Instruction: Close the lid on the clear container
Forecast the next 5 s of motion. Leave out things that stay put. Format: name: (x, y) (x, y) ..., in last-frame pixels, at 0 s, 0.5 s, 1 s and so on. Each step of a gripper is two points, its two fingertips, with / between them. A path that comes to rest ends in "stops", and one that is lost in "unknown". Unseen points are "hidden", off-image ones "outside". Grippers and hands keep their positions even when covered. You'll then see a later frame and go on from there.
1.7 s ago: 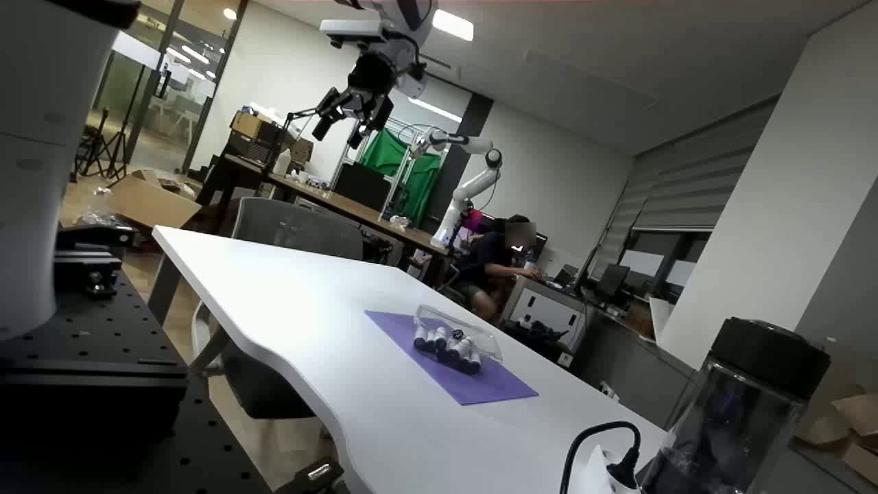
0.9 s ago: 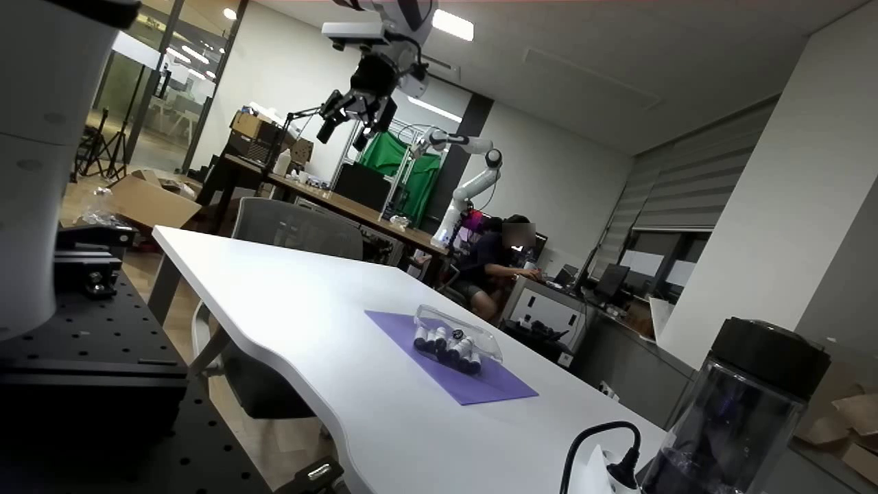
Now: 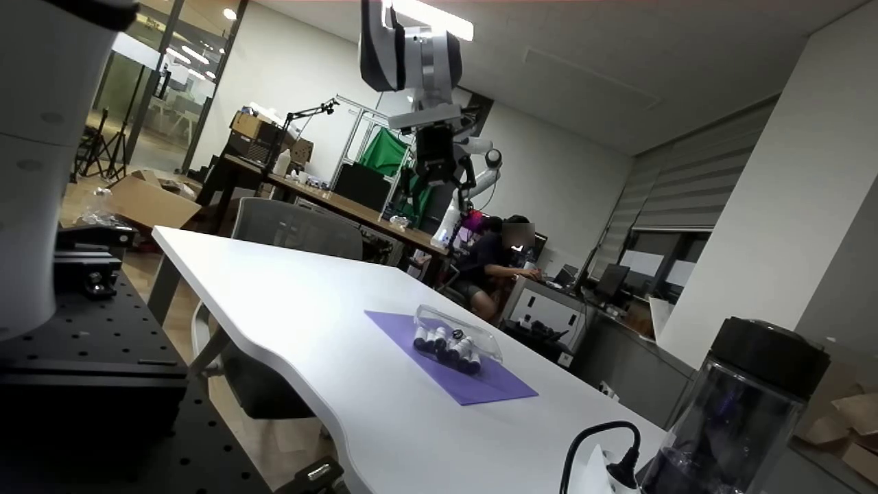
gripper: (461, 210)/(420, 215) (458, 208)/(417, 213) (459, 209)/(418, 214) (464, 235)/(425, 242) (453, 269)/(416, 275) (443, 289)/(408, 296) (442, 297)/(408, 306) (447, 301)/(416, 314) (446, 295)/(418, 312) (448, 291)/(423, 311) (456, 281)/(436, 304)

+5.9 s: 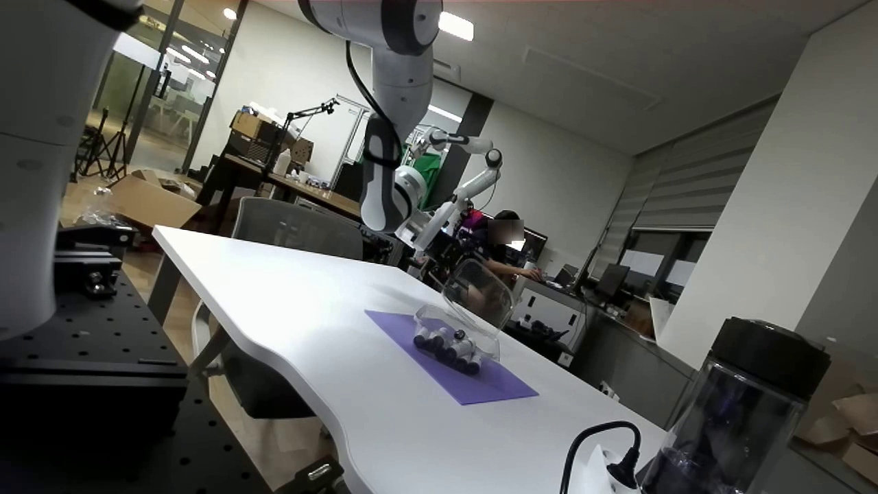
clear plastic container lid: (477, 295) (477, 287) (477, 288) (470, 305) (462, 324) stops
gripper: (486, 261)/(467, 288) (490, 250)/(467, 272) (492, 241)/(464, 260) (496, 265)/(460, 279) (497, 273)/(455, 282) (495, 264)/(452, 263) (503, 279)/(463, 275) (528, 311)/(488, 305) (539, 337)/(496, 328) (536, 337)/(493, 328) (530, 355)/(489, 337)

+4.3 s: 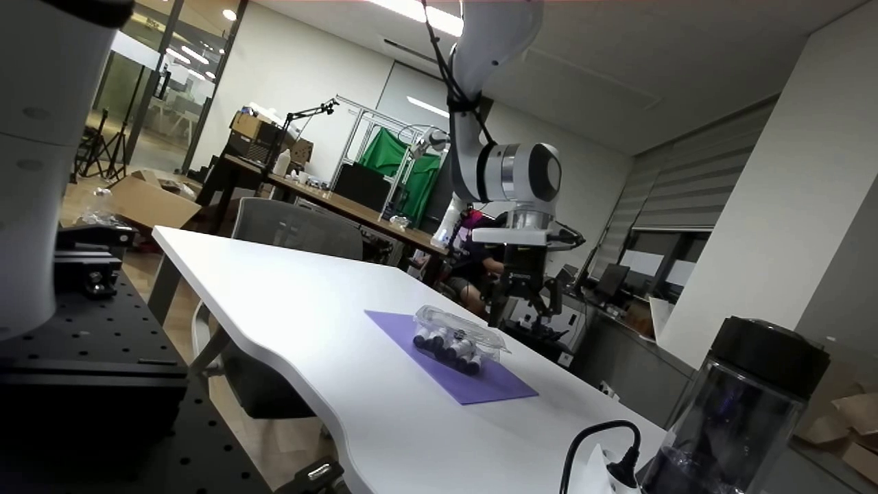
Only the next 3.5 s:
gripper: (537, 336)/(495, 327) (528, 346)/(486, 331) (526, 359)/(487, 338) (504, 358)/(470, 331) (503, 353)/(468, 328) (502, 352)/(466, 331) (502, 351)/(466, 332) (517, 324)/(480, 308)

